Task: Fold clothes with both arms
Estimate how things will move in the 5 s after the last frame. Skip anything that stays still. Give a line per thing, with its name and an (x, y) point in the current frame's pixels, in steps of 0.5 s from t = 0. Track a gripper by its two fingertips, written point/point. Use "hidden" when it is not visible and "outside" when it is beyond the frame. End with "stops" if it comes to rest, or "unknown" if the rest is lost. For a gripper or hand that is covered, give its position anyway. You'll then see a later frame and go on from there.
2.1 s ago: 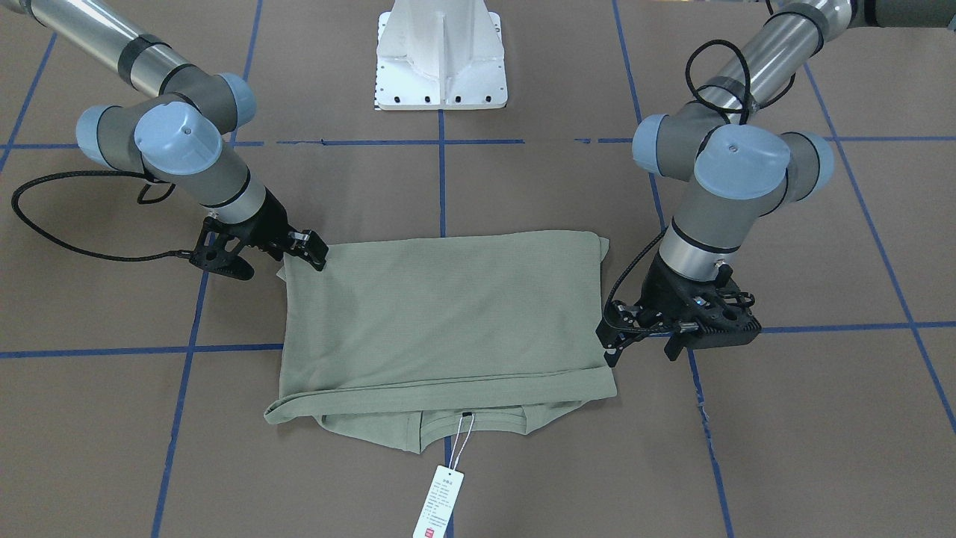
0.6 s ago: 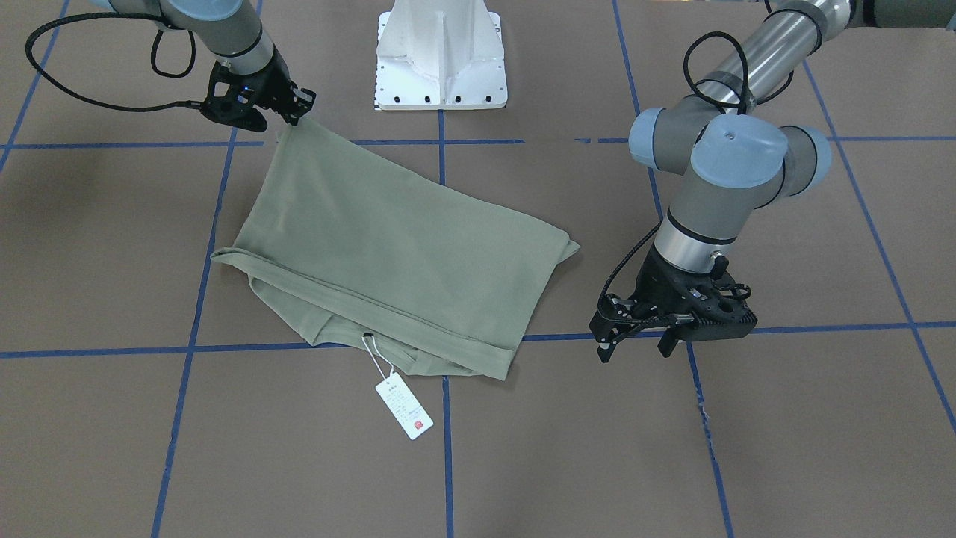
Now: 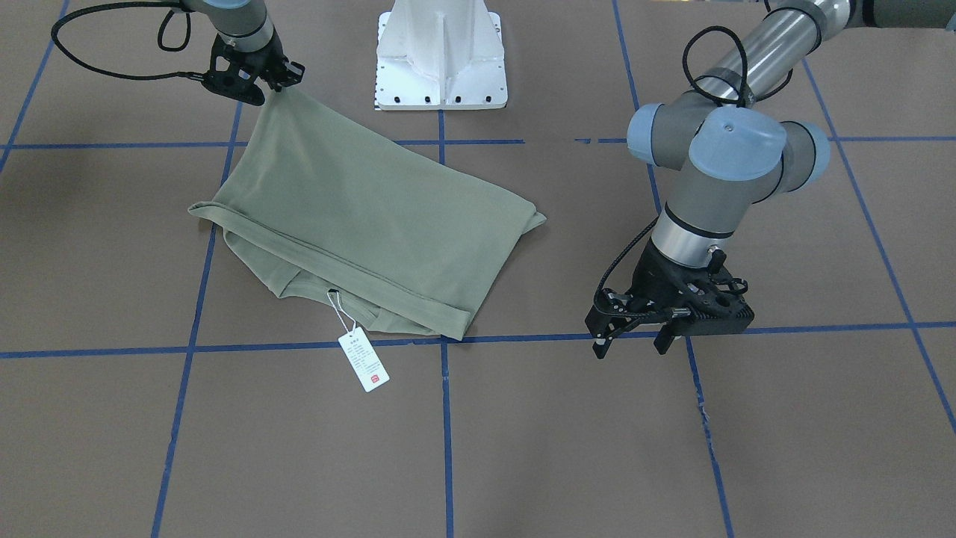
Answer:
green shirt with white tag: (360, 226) (344, 206) (333, 193) (333, 193) (333, 193) (333, 193) (341, 198) (358, 210) (371, 226) (389, 254) (410, 287)
robot's left gripper: (651, 346)/(595, 349) (632, 325)/(577, 326) (568, 245)/(521, 244) (511, 158)/(473, 168) (503, 154)/(468, 167) (495, 165)/(463, 178) (485, 177)/(479, 179) (498, 204)/(495, 205) (514, 273)/(511, 274) (546, 363)/(542, 365) (517, 420)/(513, 421)
robot's right gripper: (262, 75)/(260, 75) (253, 68)/(243, 63) (285, 103)/(242, 81) (287, 132)/(240, 114) (301, 153)/(251, 137) (301, 159)/(251, 143) stops

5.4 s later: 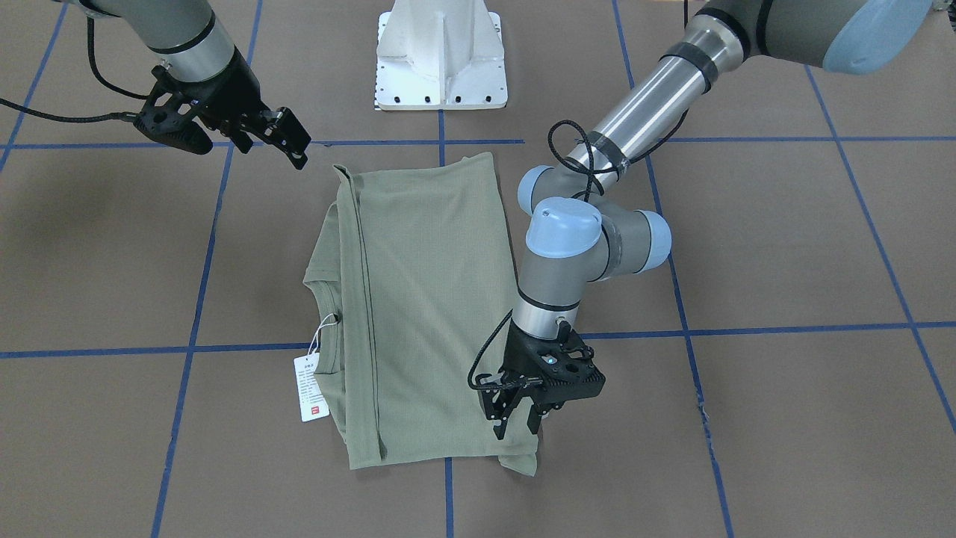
robot's left gripper: (529, 431)/(500, 435) (580, 433)/(522, 438) (617, 349)/(559, 347) (611, 279)/(552, 271) (608, 271)/(549, 263) (605, 271)/(545, 263) (601, 271)/(542, 263) (599, 270)/(539, 261) (598, 265)/(538, 254) (590, 245)/(528, 228) (589, 244)/(527, 227)
robot's right gripper: (302, 166)/(251, 152) (311, 187)/(258, 179) (341, 207)/(286, 204) (364, 206)/(311, 208) (369, 193)/(319, 199) (352, 197)/(303, 203) (312, 195)/(262, 198) (298, 197)/(244, 200) (348, 218)/(295, 223) (362, 234)/(310, 241) (361, 248)/(310, 255)

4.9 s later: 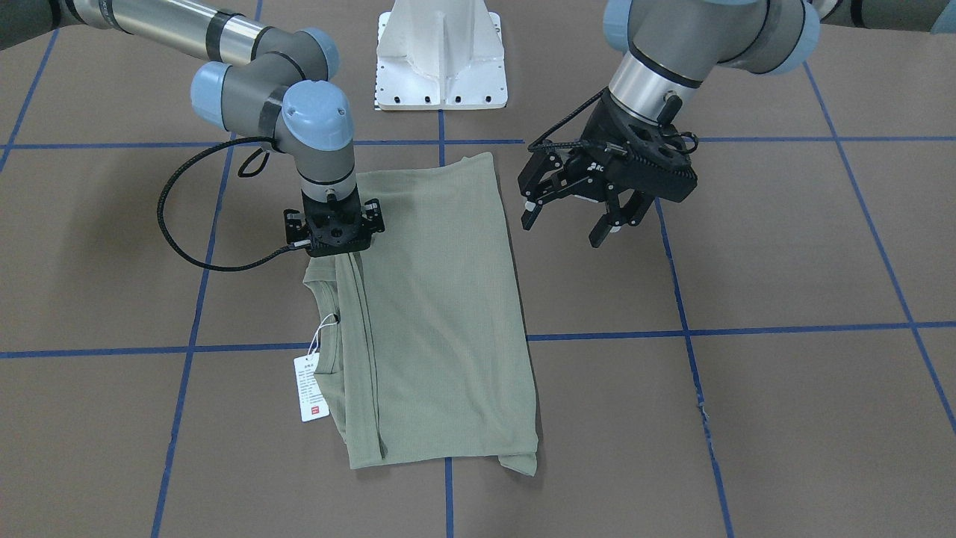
robot's left gripper: (589, 244)/(527, 227) (585, 239)/(523, 221) (583, 236)/(520, 217) (577, 235)/(513, 214) (579, 237)/(516, 216) (583, 239)/(520, 220) (584, 240)/(520, 220) (586, 241)/(522, 222) (585, 242)/(521, 222) (585, 244)/(522, 225) (552, 229)/(495, 217)
robot's right gripper: (363, 245)/(312, 252) (351, 257)/(299, 265) (335, 269)/(282, 276) (316, 279)/(262, 287) (339, 299)/(283, 307) (364, 335)/(307, 344) (350, 351)/(293, 361) (343, 355)/(285, 364) (313, 369)/(254, 380) (305, 377)/(243, 389) (314, 331)/(252, 344)

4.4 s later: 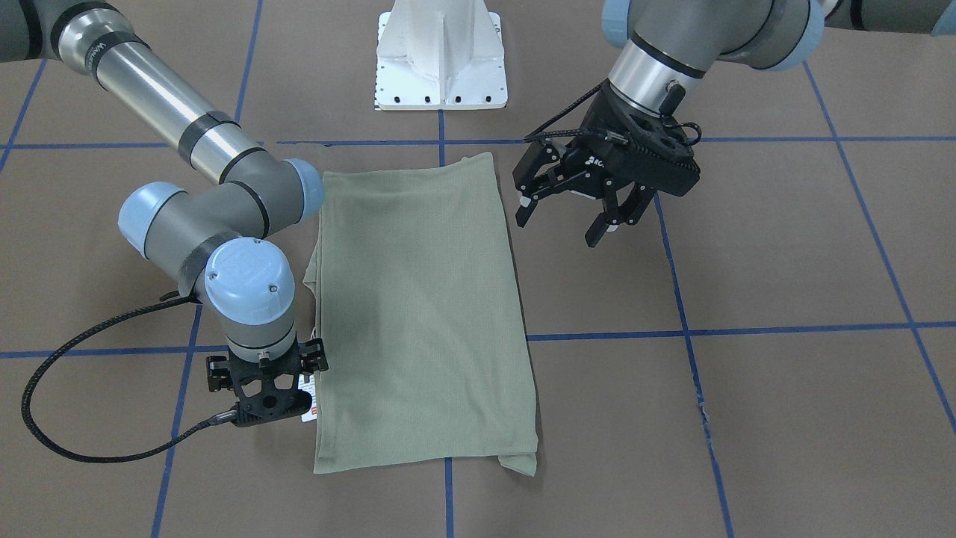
robot's left gripper: (586, 244)/(522, 224) (558, 233)/(499, 220) (517, 193)/(470, 194) (501, 165)/(462, 174) (498, 155)/(460, 167) (496, 163)/(461, 174) (496, 172)/(466, 181) (487, 177)/(473, 181) (481, 176)/(479, 176) (478, 171)/(476, 171) (476, 169)/(474, 169)
robot's right gripper: (303, 378)/(241, 390) (316, 338)/(253, 351) (287, 265)/(226, 278) (280, 244)/(220, 255) (282, 244)/(223, 254) (283, 244)/(224, 254) (284, 245)/(226, 255) (285, 245)/(227, 255) (293, 241)/(235, 249) (344, 203)/(293, 199) (350, 185)/(310, 168)

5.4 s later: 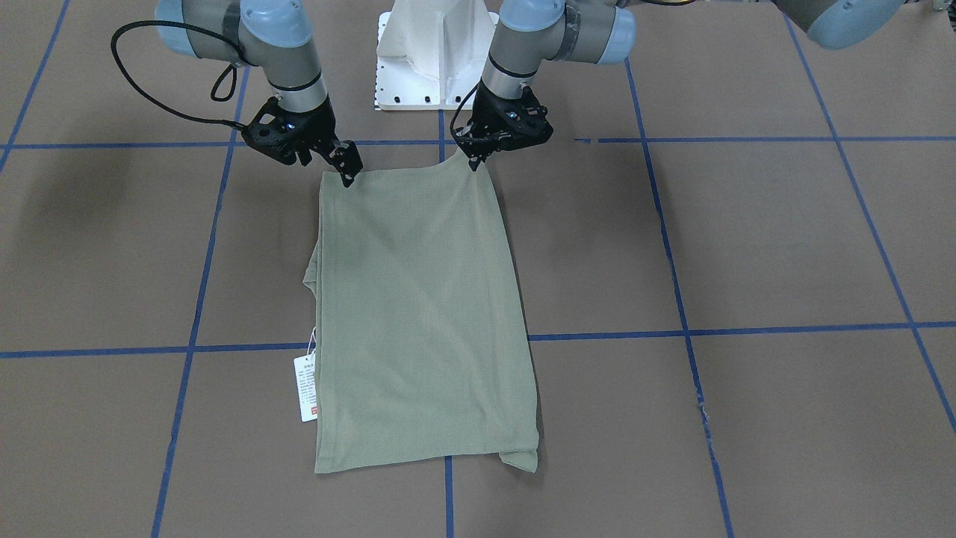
green shirt with white tag: (421, 317) (421, 317) (421, 317) (421, 317) (421, 316) (422, 313) (424, 307) (430, 281) (437, 255) (440, 262) (442, 284)
robot's left gripper: (475, 169)/(473, 169) (474, 168)/(472, 169) (473, 168)/(471, 168) (472, 168)/(470, 168) (472, 168)/(470, 168) (472, 167)/(470, 168) (477, 154)/(474, 155) (485, 110)/(482, 110) (485, 92)/(483, 92) (499, 136)/(497, 136) (506, 234)/(504, 234)
robot's right gripper: (347, 186)/(309, 166) (358, 194)/(319, 174) (355, 197)/(317, 177) (355, 197)/(318, 178) (343, 195)/(332, 189) (341, 193)/(339, 192) (348, 177)/(347, 176) (360, 125)/(359, 125) (361, 111)/(360, 111) (353, 169)/(352, 169) (352, 247)/(350, 246)

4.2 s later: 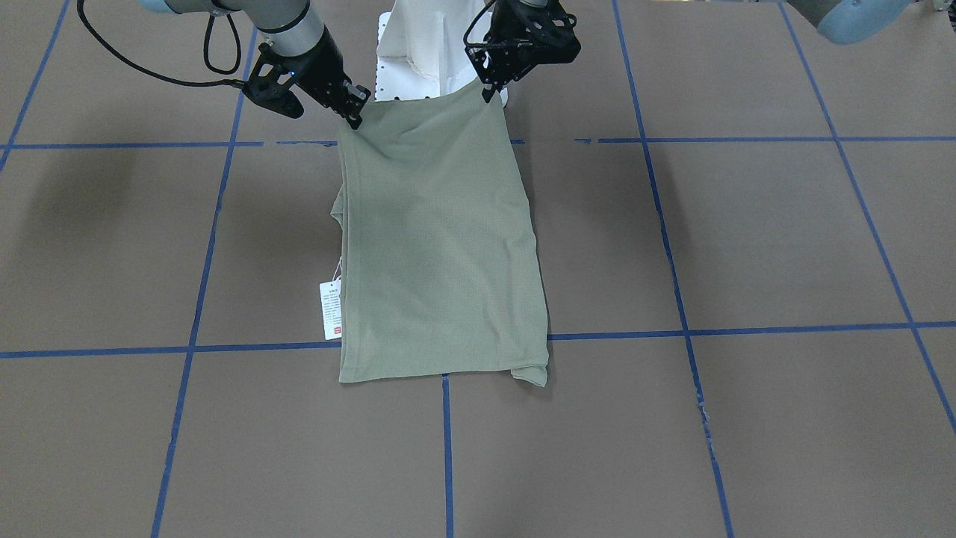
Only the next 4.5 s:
green shirt with white tag: (439, 247) (441, 269) (443, 292) (444, 305) stops
robot's left gripper: (489, 101)/(487, 101) (500, 166)/(497, 166) (510, 265)/(508, 266) (534, 346)/(524, 349) (593, 386)/(543, 403) (665, 380)/(610, 389) (744, 379)/(689, 383) (755, 377)/(700, 381) stops
robot's right gripper: (357, 127)/(356, 126) (349, 196)/(348, 195) (355, 274)/(353, 273) (356, 347)/(353, 345) (360, 381)/(325, 353) (409, 324)/(363, 304) (448, 244)/(396, 240) (449, 229)/(404, 230) (428, 235)/(420, 236) (403, 250)/(401, 250)

